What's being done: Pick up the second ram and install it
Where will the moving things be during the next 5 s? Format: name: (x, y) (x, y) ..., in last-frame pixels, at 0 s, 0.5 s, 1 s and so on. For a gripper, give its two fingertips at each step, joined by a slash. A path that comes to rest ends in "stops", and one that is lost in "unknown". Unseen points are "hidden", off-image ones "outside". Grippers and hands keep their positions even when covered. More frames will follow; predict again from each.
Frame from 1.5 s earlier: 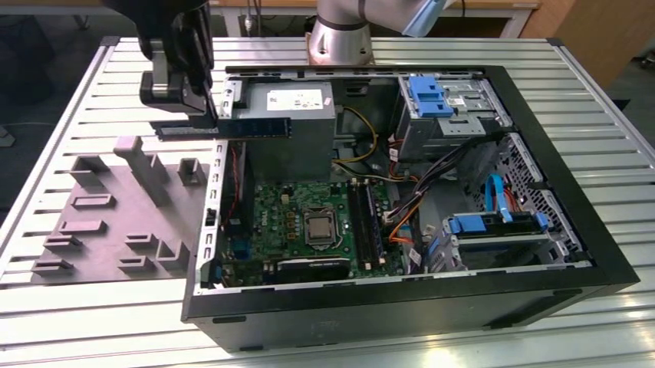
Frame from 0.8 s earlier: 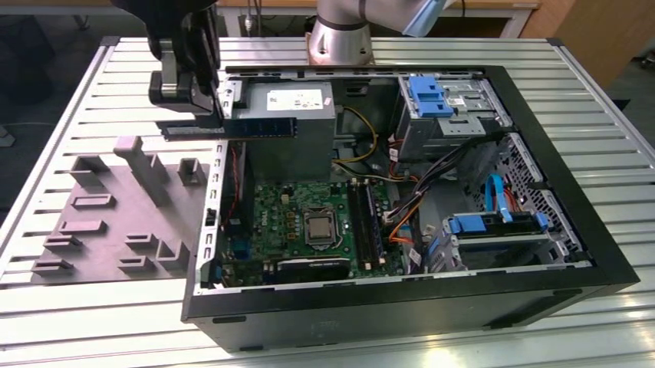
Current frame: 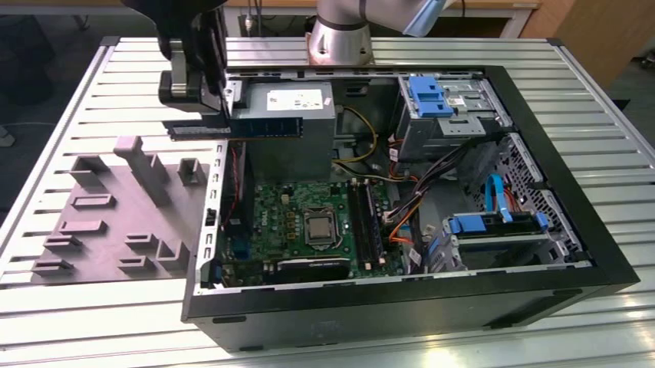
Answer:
blue RAM stick: (233, 129) (237, 128) (241, 128) (245, 128) (248, 128) (252, 128) (256, 128) (259, 128) (263, 128) (268, 127) (272, 127)
gripper: (218, 131)/(218, 132) (222, 131)/(222, 132) (225, 131)/(225, 132) (229, 130)/(229, 132) (233, 130)/(233, 131) (237, 130)/(237, 131) (241, 130)/(241, 131) (245, 129)/(245, 131) (249, 129)/(249, 130) (254, 129)/(254, 130) (259, 129)/(259, 130)

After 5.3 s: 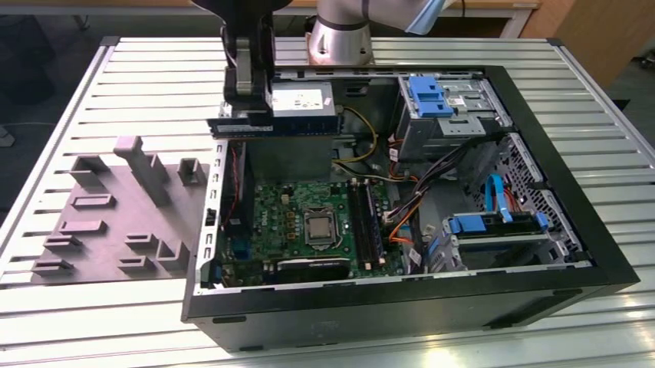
blue RAM stick: (274, 127) (277, 127) (280, 127) (283, 127) (286, 126) (288, 126) (291, 126) (293, 126) (296, 126) stops
gripper: (261, 129)/(261, 130) (265, 128)/(265, 130) (268, 128)/(268, 129) (271, 128)/(271, 129) (274, 128)/(274, 129) (276, 128)/(276, 129) (278, 128)/(278, 129) (281, 128)/(280, 129) (283, 128)/(283, 129) (286, 127)/(286, 129) (288, 127)/(288, 128)

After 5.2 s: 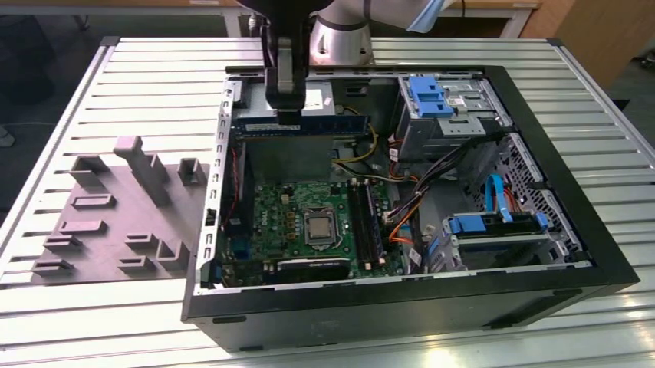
blue RAM stick: (302, 126) (305, 126) (308, 126) (311, 126) (315, 126) (318, 126) (319, 127) (319, 129) (319, 131) stops
gripper: (289, 127)/(289, 128) (292, 127)/(292, 128) (295, 127)/(295, 128) (298, 127)/(298, 128) (304, 127)/(304, 128) (305, 127)/(305, 128) (306, 128)/(306, 129) (307, 130)/(307, 131) (307, 132)/(308, 133) stops

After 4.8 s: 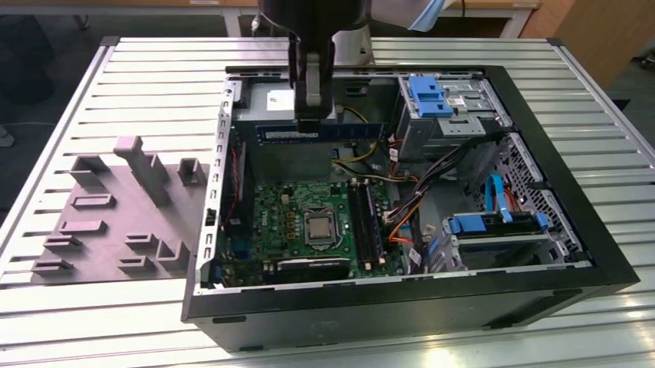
blue RAM stick: (320, 134) (321, 135) (322, 137) (322, 139) (323, 140) (323, 142) (323, 144) (323, 145) stops
gripper: (308, 135)/(309, 136) (309, 136)/(309, 137) (310, 138)/(310, 139) (311, 139)/(311, 140) (311, 141)/(311, 142) (311, 143)/(311, 144) (311, 145)/(311, 146) (312, 146)/(312, 147) stops

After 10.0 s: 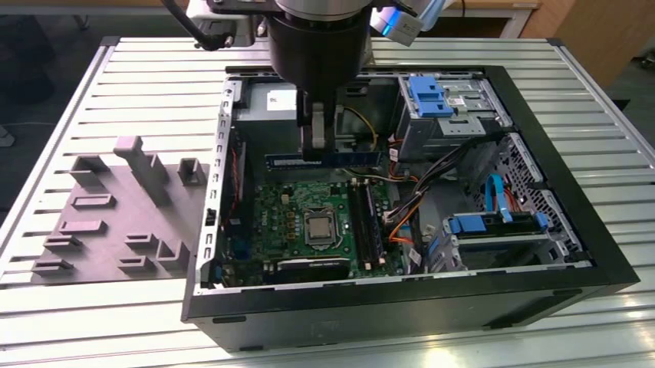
blue RAM stick: (323, 162) (323, 162) (323, 162) (323, 163) (323, 165) (324, 166) (325, 167) (327, 169) (330, 171) stops
gripper: (313, 162)/(313, 163) (313, 163)/(313, 164) (313, 163)/(313, 164) (313, 164)/(313, 165) (313, 165)/(313, 166) (314, 167)/(314, 168) (315, 168)/(315, 169) (318, 170)/(318, 171) (320, 171)/(320, 172) stops

